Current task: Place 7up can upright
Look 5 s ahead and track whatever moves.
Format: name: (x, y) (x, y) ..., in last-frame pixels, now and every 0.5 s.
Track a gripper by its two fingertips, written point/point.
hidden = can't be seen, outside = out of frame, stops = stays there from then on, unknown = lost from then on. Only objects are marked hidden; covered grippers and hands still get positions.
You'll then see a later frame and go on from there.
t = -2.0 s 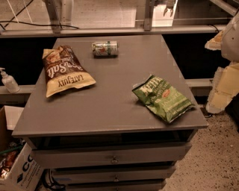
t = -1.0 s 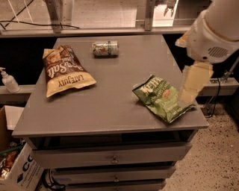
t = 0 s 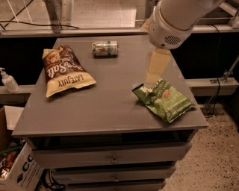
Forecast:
robot gripper with yellow fingers: (148, 86)/(142, 29) (142, 78)/(138, 25) (132, 71)/(132, 24) (121, 65)/(123, 24) (111, 63)/(115, 26) (104, 62)/(108, 28) (100, 63)/(104, 30) (97, 63)/(101, 32) (97, 64)/(100, 34) (98, 64)/(102, 38) (100, 60)/(103, 46)

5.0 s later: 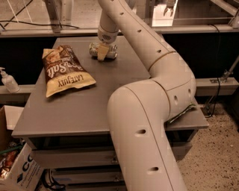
silver 7up can: (103, 51) (104, 49) (106, 45) (108, 40) (109, 39) (110, 40) (113, 43) (118, 44) (123, 44) (126, 44) (127, 46)
robot gripper with yellow fingers: (100, 60)/(103, 46) (102, 57)/(104, 46) (104, 53)/(107, 42) (105, 48)/(107, 38) (104, 46)/(106, 36) (104, 47)/(107, 37) (107, 49)/(109, 39) (112, 50)/(114, 40) (116, 49)/(118, 39) (119, 48)/(122, 39) (120, 50)/(122, 41)

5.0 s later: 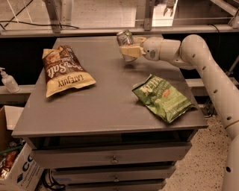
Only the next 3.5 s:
silver 7up can: (127, 46) (129, 48) (131, 51) stops
robot gripper with yellow fingers: (120, 50)/(122, 41) (122, 52)/(124, 43) (124, 54)/(126, 45) (124, 55)/(126, 45) (124, 57)/(127, 46) (128, 66)/(141, 47) (134, 70)/(153, 47) (142, 70)/(162, 46)

